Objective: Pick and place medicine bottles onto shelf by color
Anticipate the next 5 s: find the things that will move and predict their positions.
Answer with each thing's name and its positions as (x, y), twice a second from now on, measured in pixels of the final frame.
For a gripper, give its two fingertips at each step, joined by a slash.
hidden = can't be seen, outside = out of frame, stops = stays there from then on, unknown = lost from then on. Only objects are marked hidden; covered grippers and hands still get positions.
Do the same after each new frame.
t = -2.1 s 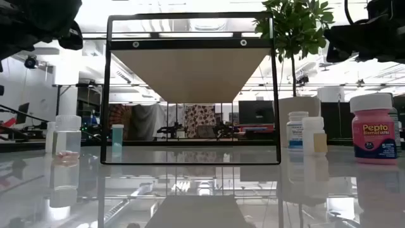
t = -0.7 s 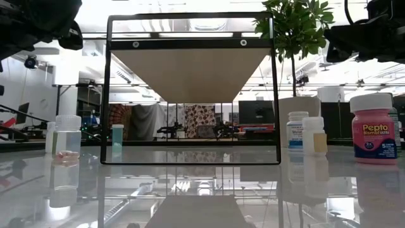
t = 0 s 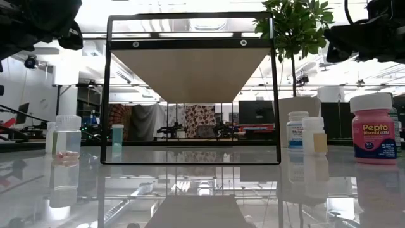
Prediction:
robot's left gripper: (78, 6)/(77, 6) (78, 6)/(77, 6) outside outside outside outside stops
robot's right gripper: (323, 49)/(319, 51) (323, 49)/(319, 51) (322, 46)/(318, 49) (309, 45)/(307, 49) (308, 30)/(306, 34) (290, 28)/(289, 32) (299, 66)/(299, 69) (302, 99)/(301, 102) (300, 118)/(299, 119) (300, 125)/(300, 124) (292, 88)/(294, 91)

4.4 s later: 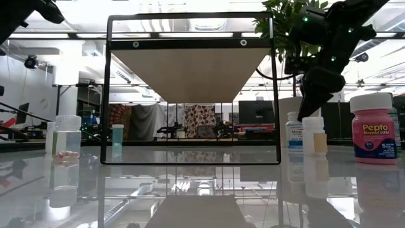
white melatonin bottle with blue label: (297, 131) hidden hidden hidden hidden hidden hidden hidden (181, 8) (195, 25) hidden
robot's right gripper: (300, 125)/(300, 124) (296, 103)/(297, 105) (253, 34)/(256, 41) (211, 40)/(214, 42) (202, 50)/(206, 54) (195, 67)/(202, 73) (195, 73)/(200, 78) (194, 80)/(197, 83) (183, 33)/(186, 36) (189, 31)/(194, 34) (208, 56)/(213, 59)

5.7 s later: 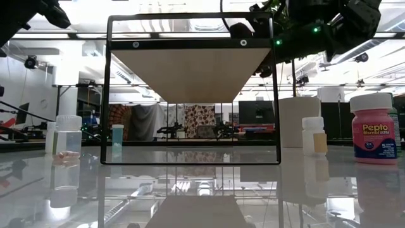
robot's right gripper: (211, 73)/(218, 75) (216, 71)/(226, 75) (230, 59)/(235, 61) (219, 67)/(219, 67) (204, 62)/(204, 62) (203, 52)/(203, 52) (194, 71)/(194, 71) (187, 73)/(187, 73) (178, 65)/(178, 64) (174, 68)/(175, 68) (171, 70)/(171, 70)

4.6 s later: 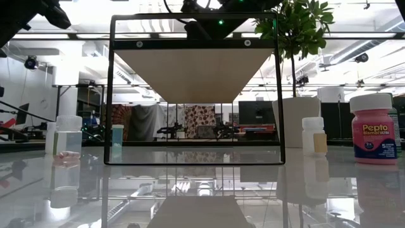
robot's right gripper: (175, 67)/(175, 67) (169, 70)/(169, 70) (170, 76)/(171, 76) (174, 78)/(174, 78) (173, 78)/(173, 78) (172, 79)/(172, 79) (183, 73)/(183, 73) (184, 85)/(184, 85) (183, 85)/(183, 85) (181, 84)/(181, 84) (184, 72)/(184, 72)

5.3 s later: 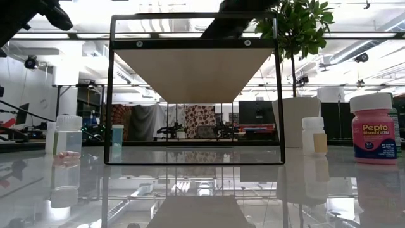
small white plastic bottle: (53, 137) (53, 137) (53, 137) (53, 137) (53, 137) (53, 137) (53, 137) (53, 137) (52, 137) (54, 133) (72, 109)
robot's left gripper: outside outside outside (96, 86)/(96, 86) (71, 108)/(74, 108) (50, 120)/(64, 124) (50, 124)/(62, 129) (53, 124)/(66, 130) (54, 124)/(67, 130) (47, 131)/(61, 137) (52, 130)/(59, 133)
robot's right gripper: (200, 44)/(200, 45) (249, 33)/(248, 33) (270, 44)/(270, 44) (275, 51)/(275, 51) stops

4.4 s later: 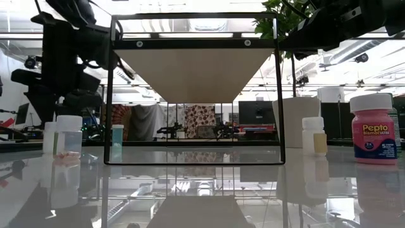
small white plastic bottle: (51, 137) (68, 114) (86, 90) (140, 51) hidden hidden hidden hidden hidden hidden hidden
robot's left gripper: (48, 131)/(62, 136) (50, 132)/(58, 135) (89, 84)/(94, 83) (160, 51)/(162, 48) (182, 58)/(185, 55) (177, 64)/(181, 60) (174, 57)/(178, 53) (176, 48)/(177, 46) (176, 55)/(176, 54) stops

